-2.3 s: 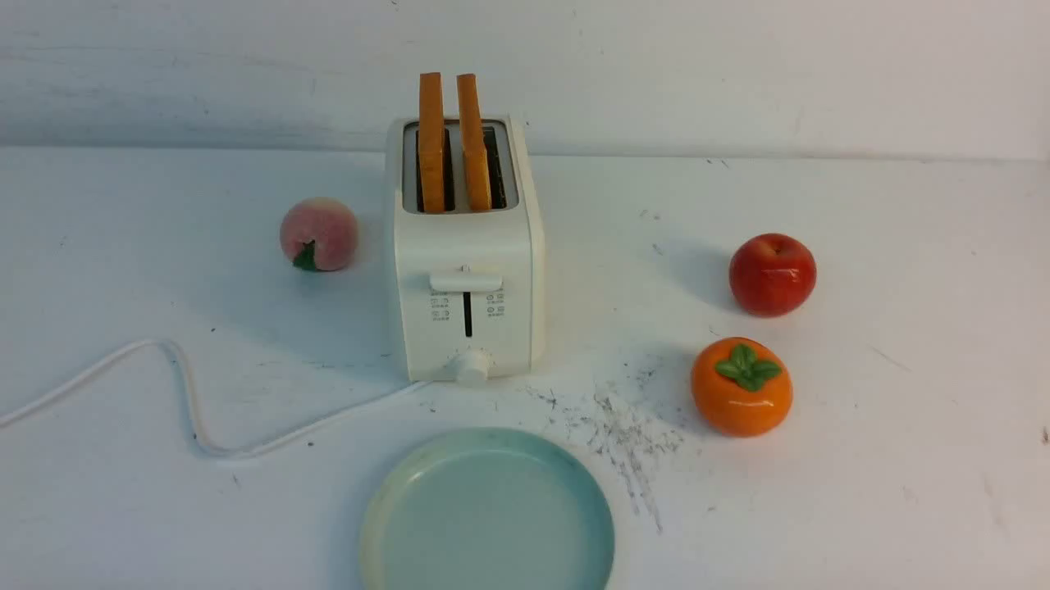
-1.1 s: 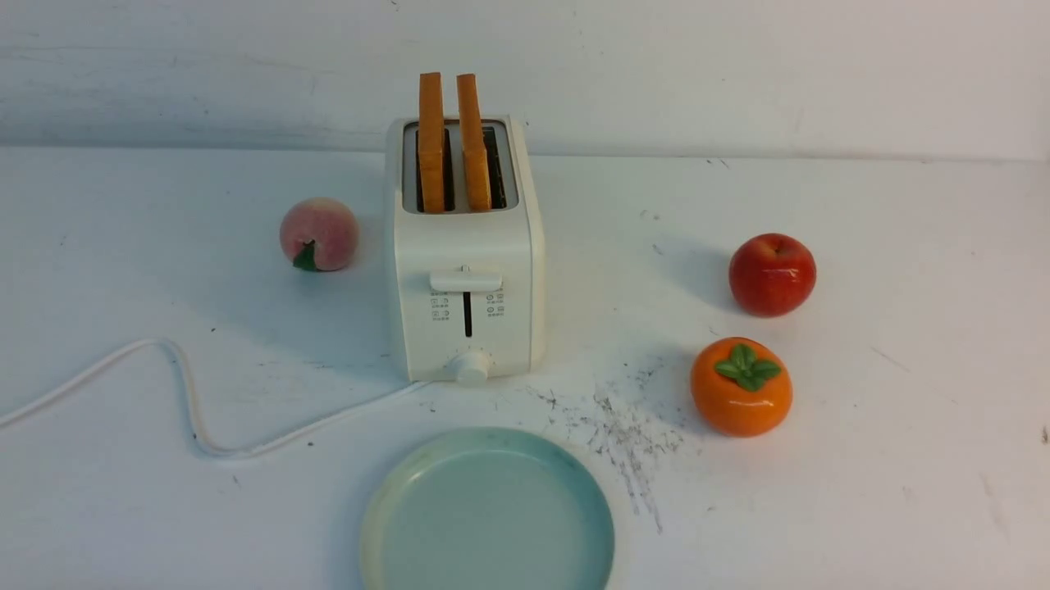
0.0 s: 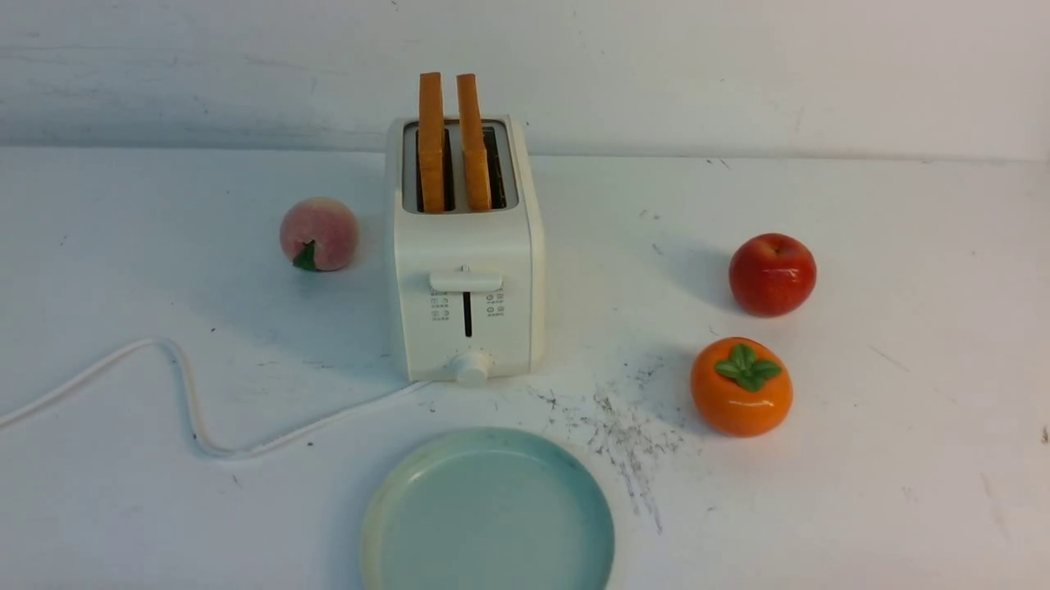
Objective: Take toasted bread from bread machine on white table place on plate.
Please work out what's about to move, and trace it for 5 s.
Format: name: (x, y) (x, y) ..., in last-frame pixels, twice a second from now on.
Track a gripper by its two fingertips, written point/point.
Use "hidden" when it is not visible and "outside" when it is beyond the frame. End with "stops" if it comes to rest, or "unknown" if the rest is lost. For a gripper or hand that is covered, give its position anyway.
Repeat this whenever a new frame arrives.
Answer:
toast slice: (474, 151) (474, 151) (474, 151) (474, 151) (474, 151) (474, 151) (475, 133) (709, 32) (864, 278) (661, 398) (481, 465)
robot's right gripper: outside outside (950, 416)/(950, 416) (596, 280)/(597, 280) (470, 165)/(516, 149) (450, 164)/(505, 141) (477, 149)/(490, 143) outside (982, 197)/(1005, 191) (608, 409)/(619, 411) (527, 443)/(536, 446)

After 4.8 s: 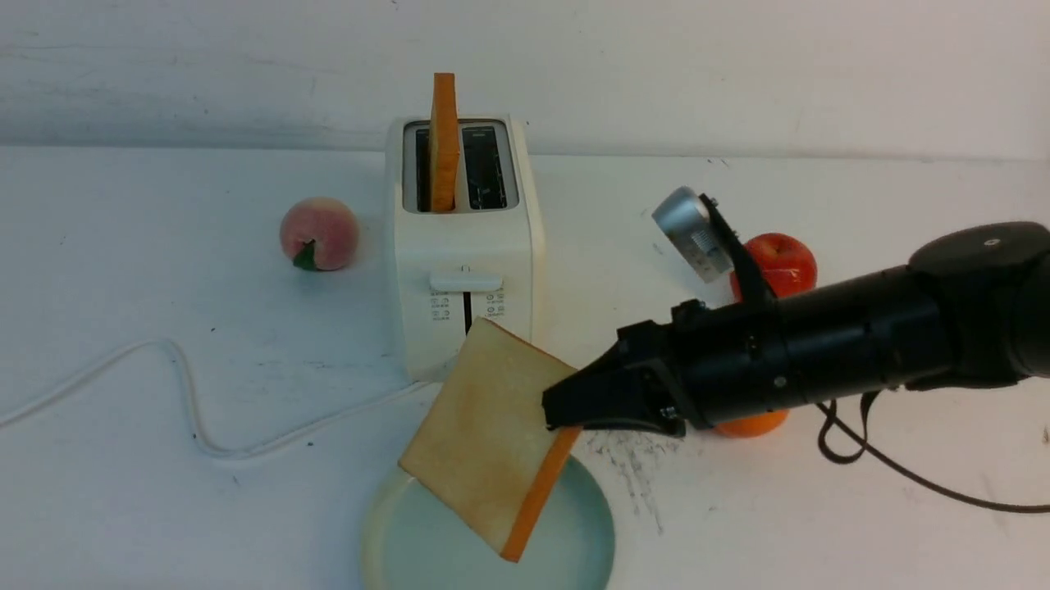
toast slice: (491, 438) (468, 506) (483, 513) (492, 528) stops
robot's left gripper: outside outside outside outside outside/(70, 579) outside (229, 235)/(229, 235) (423, 124)/(423, 124) (430, 151)/(454, 152) (400, 159)/(458, 166) (432, 137)/(472, 142)
robot's right gripper: (547, 407)/(556, 410) (505, 481)/(523, 483) (527, 485)/(567, 478) (593, 385)/(635, 361) (946, 288)/(947, 287) outside (1041, 454)/(1043, 453) (1041, 437)/(1046, 435) (1039, 405)/(1047, 402) (1032, 389)/(1042, 385) (1031, 406)/(1043, 402)

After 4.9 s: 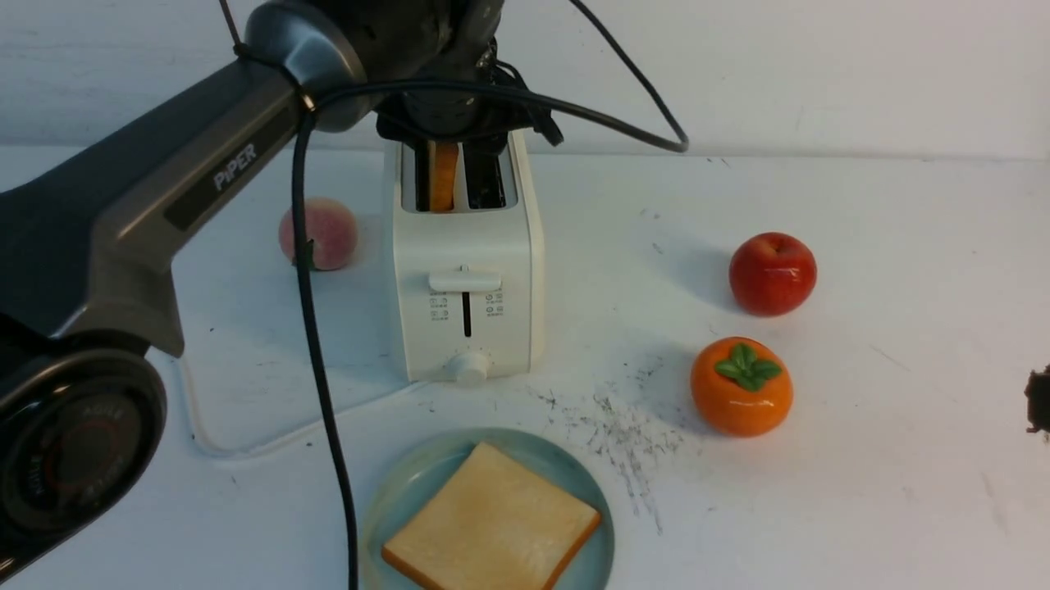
toast slice: (492, 528) (492, 528) (492, 528) (492, 528) (492, 528) (492, 528) (492, 528) (520, 516) stops
toast slice: (443, 151) (417, 83) (358, 103) (450, 356) (503, 473) (528, 476) (538, 495) (543, 492) (532, 495) (507, 508) (503, 509)
pale green plate: (487, 533) (487, 533) (487, 533) (487, 533) (487, 533) (487, 533) (487, 533) (515, 520) stops
robot's left gripper: (426, 137)/(479, 144) (429, 81)/(441, 82) outside (334, 469)/(349, 466) (476, 487)/(488, 485) (486, 457)/(498, 455) (506, 471)/(517, 470) (491, 476)/(505, 476) (462, 478)/(511, 483) (448, 451)/(505, 461) (454, 455)/(481, 461)
robot's right gripper: (1031, 395)/(1042, 391) (1035, 440)/(1048, 435) (1035, 444)/(1048, 439) (1026, 450)/(1042, 444) (1024, 477)/(1042, 470) (1024, 482)/(1044, 474) (1023, 482)/(1045, 474) (1028, 508)/outside (1021, 512)/(1047, 502) (1018, 514)/(1046, 503) outside

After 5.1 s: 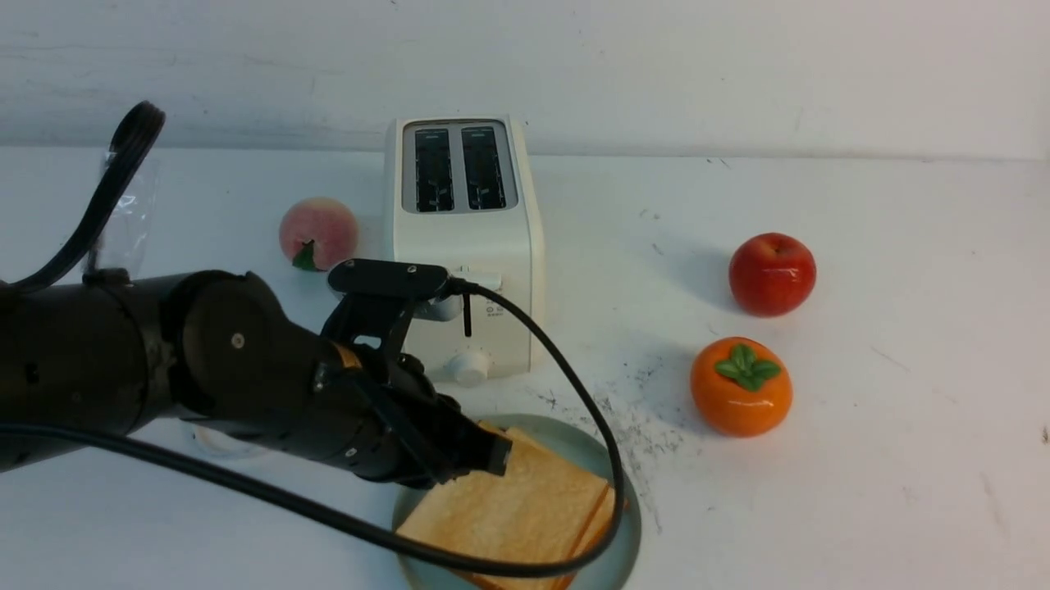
robot's left gripper: (463, 458)/(472, 460) (467, 460)/(468, 460) (467, 460)/(468, 460) (466, 465)/(467, 465) (467, 468)/(467, 468) (487, 436)/(487, 436) (276, 319)/(277, 319) (115, 519)/(116, 519) outside (122, 513)/(128, 514) outside

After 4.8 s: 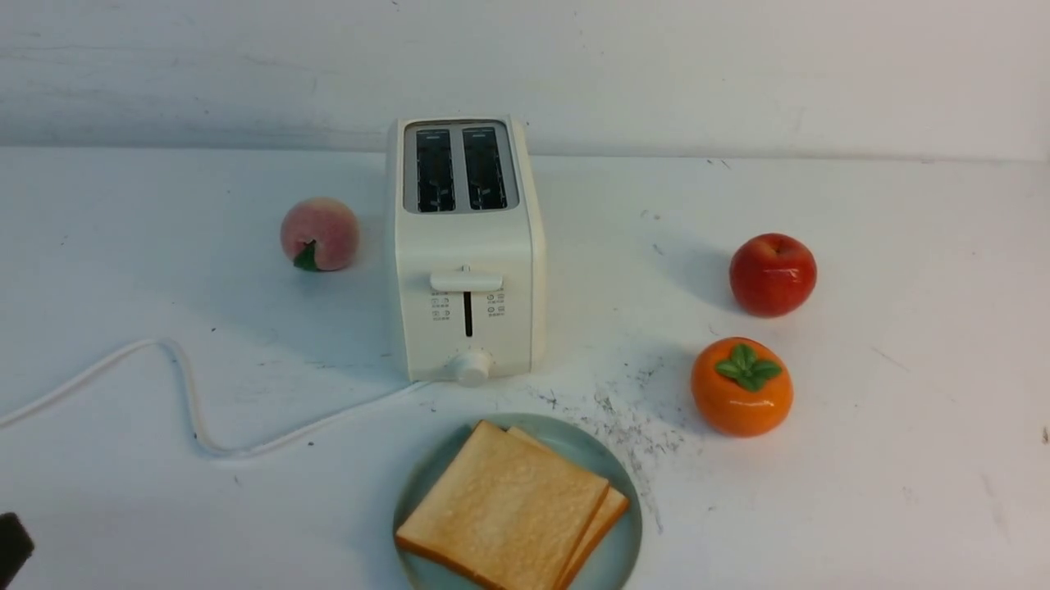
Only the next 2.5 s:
robot's left gripper: (9, 538)/(17, 537) outside outside outside stops

